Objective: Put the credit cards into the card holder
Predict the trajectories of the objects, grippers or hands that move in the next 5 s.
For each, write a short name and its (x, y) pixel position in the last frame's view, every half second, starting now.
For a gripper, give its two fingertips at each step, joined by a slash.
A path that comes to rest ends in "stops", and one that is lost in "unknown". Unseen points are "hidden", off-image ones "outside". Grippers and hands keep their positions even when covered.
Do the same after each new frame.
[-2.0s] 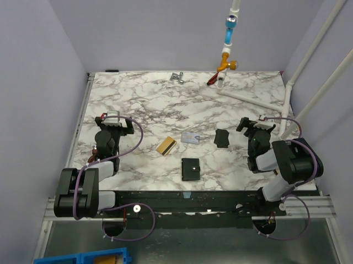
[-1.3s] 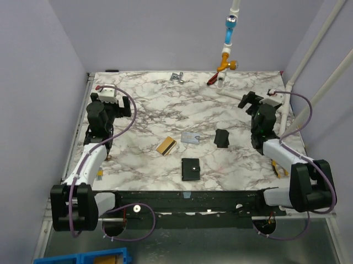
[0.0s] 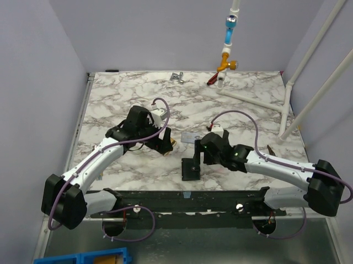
black card holder: (191, 169) (191, 169) (189, 166) (189, 166) (188, 164) (188, 163) (188, 163) (190, 166) (194, 163) (194, 163) (190, 159)
robot's left gripper: (160, 141)/(172, 148) (162, 144)/(176, 150) (165, 147)/(177, 153) (168, 150)/(180, 154) (171, 154)/(181, 158) (172, 156)/(181, 159) (171, 156)/(181, 159) (174, 158)/(185, 162) (181, 158)/(191, 160) (188, 158)/(192, 159) (186, 151)/(186, 151)
robot's right gripper: (194, 157)/(211, 156) (192, 172)/(206, 168) (191, 168)/(200, 166) (188, 166)/(200, 163) (188, 163)/(198, 160) (185, 160)/(197, 157) (189, 157)/(193, 157) (197, 159)/(197, 159) (201, 159)/(201, 159) (201, 159)/(201, 159) (195, 151)/(206, 151)

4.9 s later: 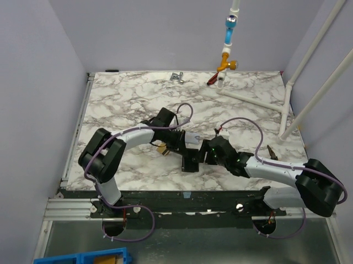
black card holder: (191, 160) (188, 155) (185, 150) (184, 147) (184, 145) (185, 145) (185, 146) (186, 153) (187, 159) (188, 164) (188, 164)
robot's left gripper: (187, 155)/(187, 155) (183, 139)/(183, 139) (181, 142)/(181, 142) (179, 143)/(180, 143) (179, 141)/(180, 141) (180, 139)/(181, 139) (182, 141)/(182, 141) (187, 155)/(189, 155) (177, 148)/(188, 153) (162, 136)/(174, 140) (157, 140)/(170, 144)
robot's right gripper: (196, 155)/(207, 156) (185, 142)/(197, 140) (183, 143)/(195, 140) (185, 147)/(193, 145) (185, 144)/(188, 143) (189, 141)/(189, 141) (203, 140)/(203, 140) (206, 143)/(216, 143) (204, 140)/(216, 141) (180, 136)/(191, 136) (173, 144)/(181, 144)

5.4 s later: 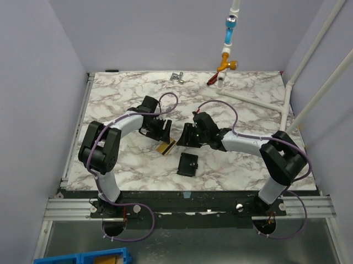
robot's left gripper: (160, 140)/(169, 143) (163, 143)/(167, 144) (164, 144)/(167, 145) (163, 146)/(165, 147) (163, 146)/(165, 147) (163, 147)/(165, 147) (161, 147)/(163, 147) (158, 140)/(160, 142) (158, 143)/(159, 146) (130, 91)/(144, 111) (157, 150)/(156, 170)
robot's right gripper: (177, 144)/(184, 145) (174, 150)/(180, 151) (169, 149)/(174, 151) (170, 148)/(173, 150) (170, 149)/(173, 150) (170, 148)/(172, 149) (173, 146)/(179, 148) (170, 137)/(176, 138) stops

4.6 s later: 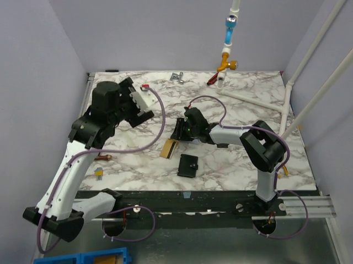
robot's left gripper: (131, 91)/(144, 112) (159, 147)/(158, 168) (166, 143)/(164, 161) (168, 140)/(166, 155) (167, 141)/(165, 155) (167, 142)/(164, 155) (165, 142)/(163, 155) (164, 142)/(163, 155) (166, 140)/(165, 153) stops
robot's right gripper: (171, 138)/(177, 139) (172, 137)/(176, 137) (172, 137)/(175, 138) (172, 140)/(175, 140) (172, 141)/(175, 141) (172, 141)/(175, 142) (171, 141)/(175, 141) (172, 143)/(176, 143) (173, 145)/(177, 145) (180, 146)/(184, 147) (180, 147)/(183, 148)

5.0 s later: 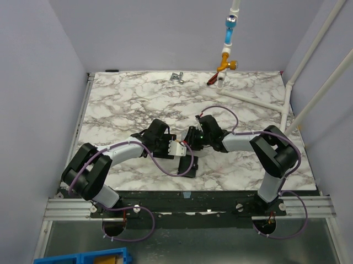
gold credit card: hidden hidden hidden (173, 145) (173, 144) (174, 141) (175, 142) (176, 143) (177, 143) (178, 140) (179, 138)
gold credit card: hidden hidden hidden hidden (174, 144) (175, 142) (175, 143) (176, 144) (177, 143) (179, 141) (180, 139)
robot's left gripper: (167, 141)/(165, 153) (167, 143)/(166, 151) (168, 145)/(166, 151) (168, 145)/(167, 152) (166, 129)/(167, 147) (169, 134)/(171, 146) (172, 141)/(173, 145) (172, 143)/(173, 144) (172, 143)/(172, 143) (175, 139)/(175, 139) (174, 137)/(175, 139)
robot's right gripper: (180, 147)/(183, 148) (182, 147)/(184, 149) (180, 145)/(181, 146) (179, 145)/(179, 146) (181, 144)/(181, 144) (181, 140)/(181, 140) (179, 139)/(179, 139) (179, 138)/(179, 138) (179, 139)/(179, 139) stops

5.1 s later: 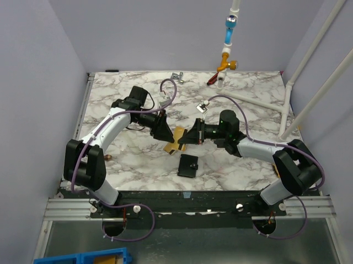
black card holder: (188, 166) (188, 166) (188, 166) (188, 166) (188, 166) (188, 166) (188, 166) (188, 166) (191, 166) (193, 167) (196, 168)
gold credit card: (179, 138) (179, 134) (179, 133) (179, 133) (175, 130) (173, 135) (173, 140) (173, 145) stops
gold credit card: (180, 139) (180, 137) (180, 138) (181, 141) (185, 148) (189, 154) (190, 156) (191, 160) (197, 161) (204, 162) (211, 163)
robot's left gripper: (174, 137)/(175, 141) (177, 144)/(177, 145) (173, 140)/(174, 140) (173, 138)/(173, 138) (169, 131)/(169, 131) (169, 145)/(170, 145) (166, 146)/(167, 146) (162, 145)/(166, 146) (164, 137)/(170, 139) (171, 142)/(176, 147) (189, 155)/(192, 162)
robot's right gripper: (178, 142)/(178, 142) (177, 139)/(177, 139) (178, 141)/(178, 141) (179, 143)/(179, 143) (182, 149)/(182, 149) (194, 159)/(194, 159) (195, 162)/(195, 162) (189, 160)/(189, 160) (197, 165)/(197, 165) (202, 166)/(202, 166) (209, 164)/(209, 164)

